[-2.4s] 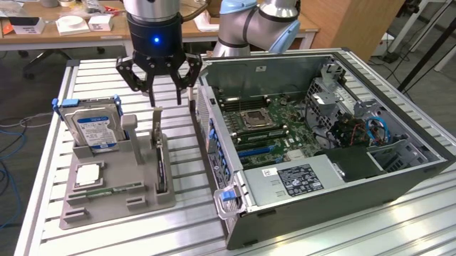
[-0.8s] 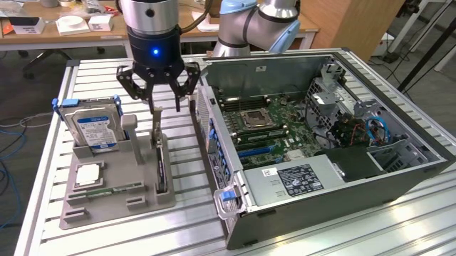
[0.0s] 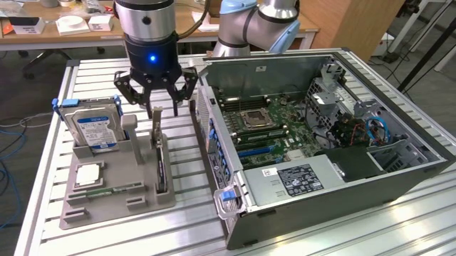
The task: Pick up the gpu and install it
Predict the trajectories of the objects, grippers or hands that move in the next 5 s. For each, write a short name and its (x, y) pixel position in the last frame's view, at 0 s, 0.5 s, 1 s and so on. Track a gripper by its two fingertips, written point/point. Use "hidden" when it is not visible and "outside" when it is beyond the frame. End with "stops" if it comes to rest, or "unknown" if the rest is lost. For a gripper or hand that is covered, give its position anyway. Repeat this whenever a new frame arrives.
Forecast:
gripper: (175, 115)/(152, 117) (174, 117)/(151, 119) (174, 120)/(151, 122) (175, 123)/(152, 125) (175, 126)/(152, 128) (174, 128)/(151, 130) (174, 130)/(150, 133) (174, 133)/(150, 135) (174, 135)/(151, 138) (174, 138)/(150, 140) (173, 140)/(150, 143)

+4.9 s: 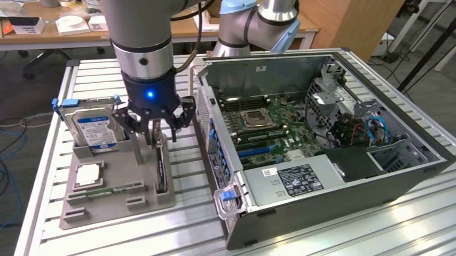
gripper: (173, 140)/(150, 143) (173, 142)/(150, 145) (174, 145)/(151, 147) (174, 148)/(151, 150) (174, 150)/(151, 153) (174, 153)/(151, 156) (173, 155)/(150, 158) (172, 158)/(150, 161) stops

